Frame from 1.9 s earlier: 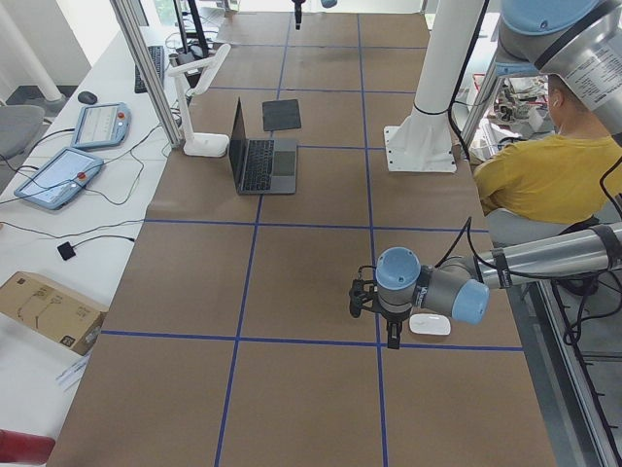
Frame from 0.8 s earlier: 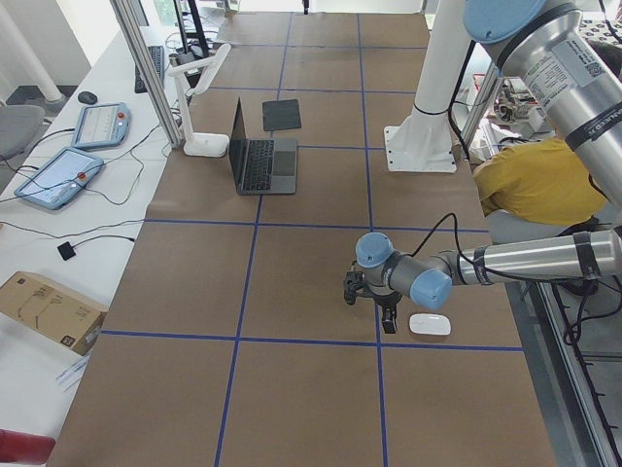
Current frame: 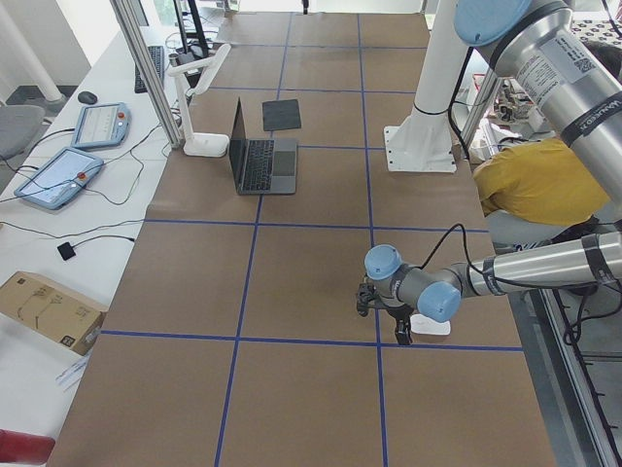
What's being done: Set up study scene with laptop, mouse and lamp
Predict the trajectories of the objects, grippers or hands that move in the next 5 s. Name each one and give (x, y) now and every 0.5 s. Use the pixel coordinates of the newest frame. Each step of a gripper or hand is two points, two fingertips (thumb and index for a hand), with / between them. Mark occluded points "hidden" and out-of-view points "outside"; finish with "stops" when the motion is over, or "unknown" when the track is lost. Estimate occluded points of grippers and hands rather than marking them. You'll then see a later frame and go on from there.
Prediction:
white computer mouse: (430, 324) (430, 324) (430, 324) (430, 324) (430, 324) (430, 324) (430, 324) (430, 323) (430, 322) (430, 319) (425, 297)
robot's left gripper: (408, 343)/(410, 314) (414, 343)/(415, 313) (424, 335)/(423, 306) (429, 337)/(429, 309) (431, 338)/(431, 310) (431, 339)/(431, 311) (433, 338)/(433, 313) (434, 337)/(434, 315) (434, 336)/(435, 317) (433, 329)/(434, 311) (431, 300)/(430, 282)

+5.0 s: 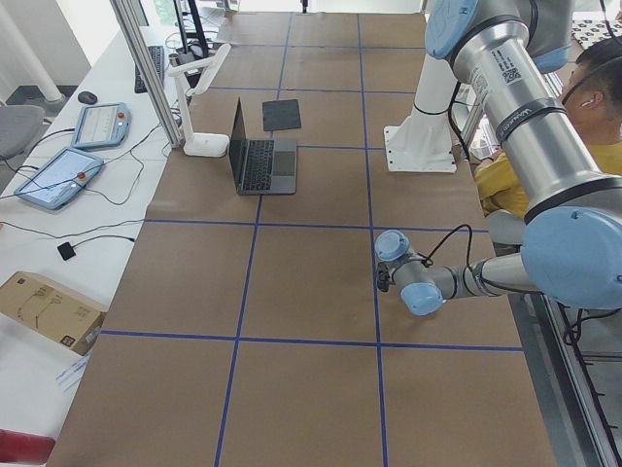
white computer mouse: (425, 297) (411, 263) (397, 229) (376, 193) (348, 155) (320, 117) (307, 118) (295, 119) (285, 120) stops
human hand: outside outside (533, 114)/(523, 117) (541, 113)/(534, 113) (558, 110)/(557, 107) (575, 108)/(579, 100) (575, 109)/(578, 102) stops
robot's left gripper: (431, 300)/(430, 282) (423, 271)/(421, 254) (405, 238)/(403, 222) (372, 187)/(370, 173) (343, 142)/(342, 131) (318, 124)/(317, 115) (300, 117)/(299, 108) (288, 114)/(287, 103) (286, 112)/(284, 100) (289, 112)/(288, 97) (281, 147)/(284, 128)

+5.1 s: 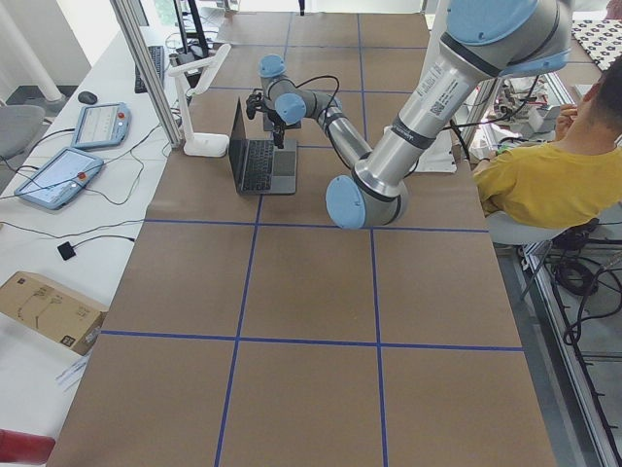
human hand: (574, 112)/(576, 105) outside outside outside outside outside (493, 154)/(495, 146) (492, 153)/(495, 145) (492, 152)/(496, 143) (491, 153)/(493, 144) (491, 154)/(491, 146)
robot's left gripper: (277, 158)/(281, 139) (259, 225)/(273, 203) (269, 317)/(286, 287) (289, 357)/(302, 323) (297, 356)/(302, 320) (289, 351)/(295, 315) stops

